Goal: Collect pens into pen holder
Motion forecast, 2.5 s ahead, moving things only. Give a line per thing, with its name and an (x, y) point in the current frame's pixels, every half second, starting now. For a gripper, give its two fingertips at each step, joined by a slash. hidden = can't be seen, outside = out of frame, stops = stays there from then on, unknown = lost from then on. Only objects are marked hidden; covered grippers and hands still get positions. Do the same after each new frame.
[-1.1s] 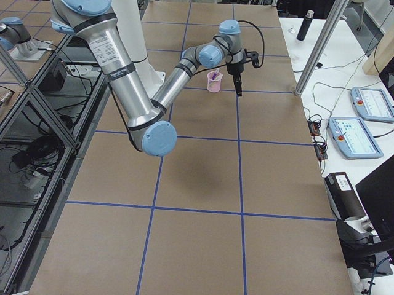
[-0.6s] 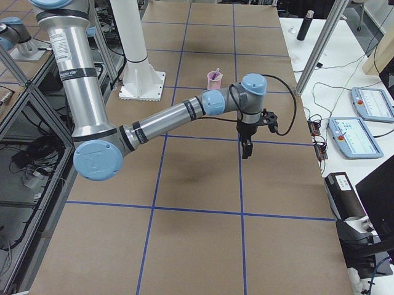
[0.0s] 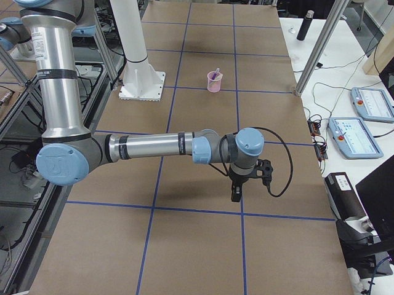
robot's right gripper: (234, 178)/(234, 198) (226, 190)/(225, 211) (226, 190)/(224, 211) (226, 188)/(224, 209) (225, 182)/(223, 203) (225, 181)/(222, 202)

